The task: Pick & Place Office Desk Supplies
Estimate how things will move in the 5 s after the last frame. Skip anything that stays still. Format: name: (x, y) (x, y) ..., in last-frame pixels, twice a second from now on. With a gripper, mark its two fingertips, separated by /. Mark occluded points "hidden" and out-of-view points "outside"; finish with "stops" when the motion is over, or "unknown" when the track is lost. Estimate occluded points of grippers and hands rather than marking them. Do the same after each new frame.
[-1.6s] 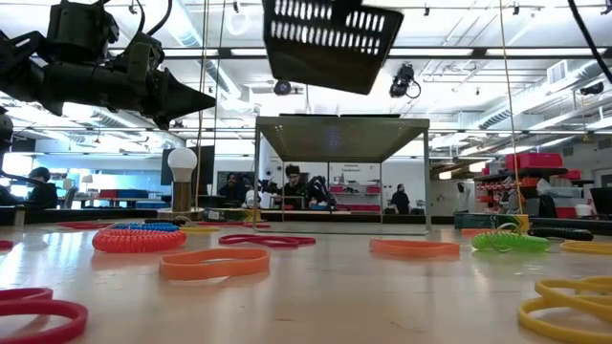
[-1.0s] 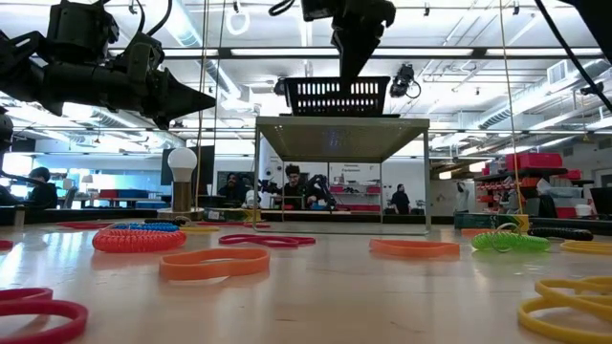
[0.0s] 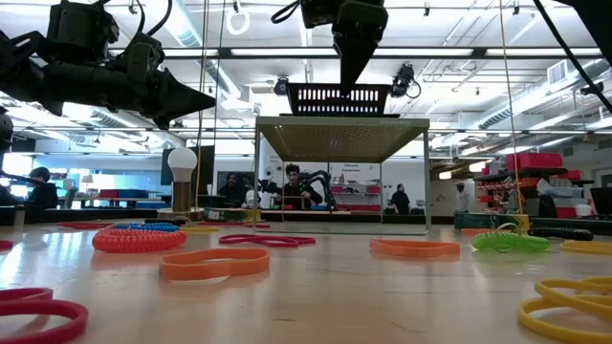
robot's left gripper: (215, 102)/(215, 102) (215, 102)/(215, 102) (215, 102)/(215, 102) (215, 102)/(215, 102) (215, 102)/(215, 102) (215, 102)/(215, 102) (216, 92)/(216, 91) (216, 66)/(216, 65) (253, 72)/(252, 71) (192, 155)/(191, 149) (147, 204)/(138, 194)
robot's right gripper: (345, 95)/(345, 95) (345, 95)/(345, 96) (365, 45)/(366, 47) (414, 52)/(414, 53) (407, 113)/(407, 114) (398, 96)/(398, 96) (411, 113)/(411, 113) (404, 113)/(404, 113) (439, 118)/(438, 119) (447, 100)/(447, 101) (446, 96)/(445, 97)

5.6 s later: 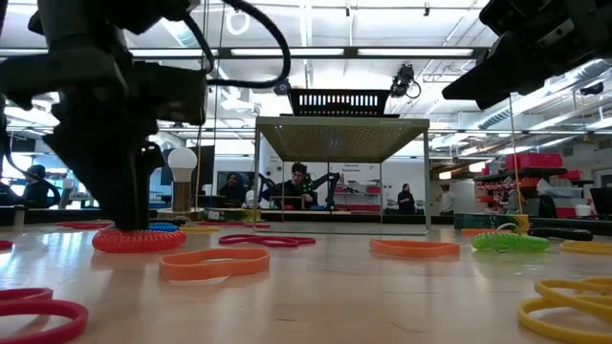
red coil keychain: (139, 240) (158, 212) (252, 80) (315, 44) (333, 95) (337, 110) stops
robot's left gripper: (142, 234)/(132, 231) (141, 230)/(140, 230) (252, 74)/(252, 73) (312, 50)/(313, 49) (332, 102)/(333, 101) (330, 101)/(334, 96) (314, 41)/(316, 38) (255, 46)/(254, 43) (227, 101)/(226, 98) (247, 75)/(247, 74) (200, 91)/(199, 91)
robot's right gripper: (444, 93)/(444, 94) (444, 93)/(444, 94) (444, 93)/(444, 94) (442, 86)/(441, 86) (442, 86)/(441, 86) (439, 77)/(438, 78) (437, 74)/(437, 74) (435, 68)/(435, 69) (447, 65)/(447, 66) (501, 102)/(501, 103) (518, 144)/(519, 144)

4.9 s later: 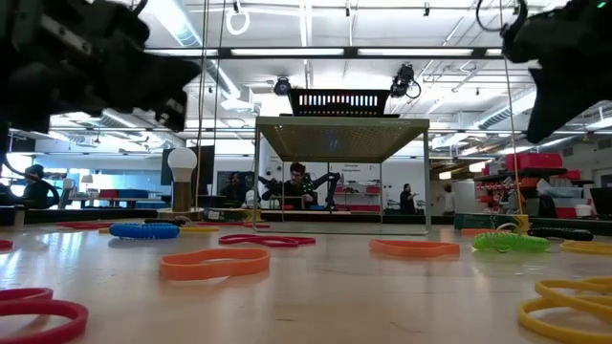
Crayola crayon box: (491, 223) (491, 223) (491, 223) (494, 223) (497, 223) (499, 224) (499, 224) (497, 224) (490, 223) (490, 222) (506, 224)
robot's left gripper: (199, 73)/(199, 73) (206, 102)/(205, 102) (197, 88)/(195, 86) (196, 97)/(194, 95) (196, 98)/(194, 96) (195, 101)/(193, 100) (195, 104)/(193, 103) (197, 108)/(195, 107) stops
robot's right gripper: (527, 143)/(527, 143) (481, 157)/(483, 158) (486, 190)/(501, 193) (484, 207)/(500, 211) (502, 217)/(512, 219) (512, 188)/(521, 190) (510, 198)/(528, 200) (502, 206)/(521, 209) (500, 224)/(516, 229) (500, 202)/(501, 202) (506, 163)/(506, 163)

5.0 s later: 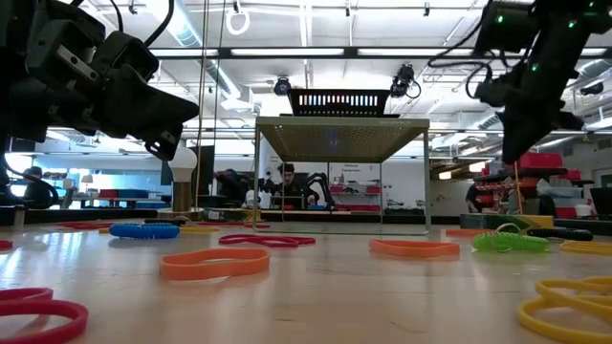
Crayola crayon box: (506, 224) (506, 224) (492, 224) (483, 219) (483, 193) (479, 148) (401, 153) (323, 158) (309, 170) (300, 186) (295, 186)
robot's left gripper: (197, 110)/(195, 108) (196, 111)/(195, 109) (196, 113)/(194, 112) (196, 114)/(194, 112) (195, 116)/(194, 114) (198, 119)/(196, 117) (200, 121)/(199, 119) (200, 124)/(198, 123) (201, 131)/(200, 129) stops
robot's right gripper: (506, 163)/(506, 163) (519, 199)/(544, 202) (501, 223)/(516, 228) (500, 210)/(500, 210) (495, 170)/(495, 170) (487, 119)/(487, 119) (413, 81)/(413, 81) (323, 117)/(323, 117) (307, 134)/(307, 134) (297, 147)/(297, 147) (291, 157)/(291, 150)

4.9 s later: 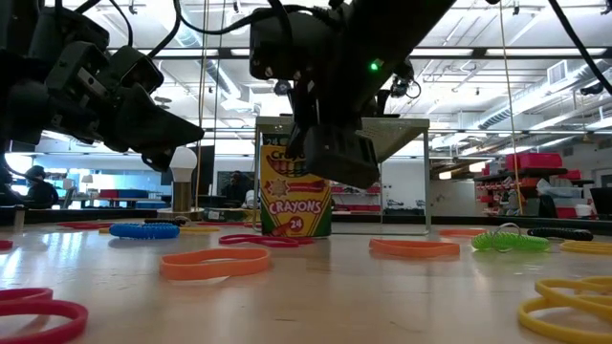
black plastic basket: (338, 105) (338, 105) (338, 105) (338, 105) (338, 105) (338, 105) (338, 105) (338, 105) (344, 105) (350, 104) (354, 103)
metal mesh shelf: (341, 174) (341, 174) (341, 174) (341, 174) (341, 174) (341, 174) (341, 174) (341, 174) (348, 173) (357, 173) (361, 173)
robot's left gripper: (202, 134)/(201, 132) (202, 134)/(201, 132) (202, 134)/(201, 132) (202, 133)/(201, 132) (205, 129)/(204, 127) (242, 104)/(242, 101) (311, 103)/(313, 89) (306, 97)/(313, 76) (300, 129)/(305, 111) (299, 164)/(303, 156) (298, 160)/(299, 154)
robot's right gripper: (292, 156)/(292, 152) (292, 166)/(292, 145) (290, 155)/(291, 131) (293, 123)/(296, 100) (371, 109)/(370, 108) (409, 128)/(409, 128) (424, 139)/(424, 139) stops

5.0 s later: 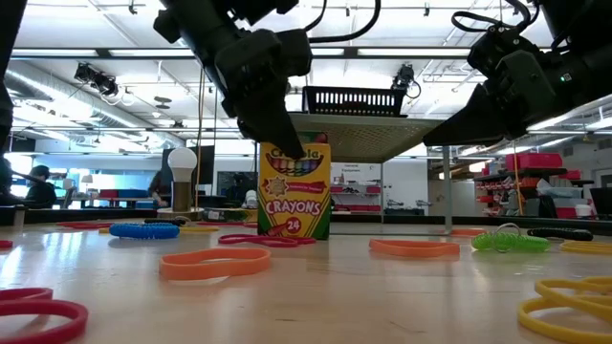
Crayola crayon box: (295, 186) (296, 132) (297, 77) (298, 74) (300, 101) (301, 104) stops
robot's left gripper: (298, 160)/(299, 154) (283, 42)/(284, 29) (288, 28)/(290, 21) (314, 73)/(315, 69) (312, 111)/(314, 109) (314, 112)/(316, 111) (314, 111)/(316, 109) (313, 112)/(315, 111) (313, 112)/(316, 110) (317, 95)/(322, 93) (308, 70)/(308, 70)

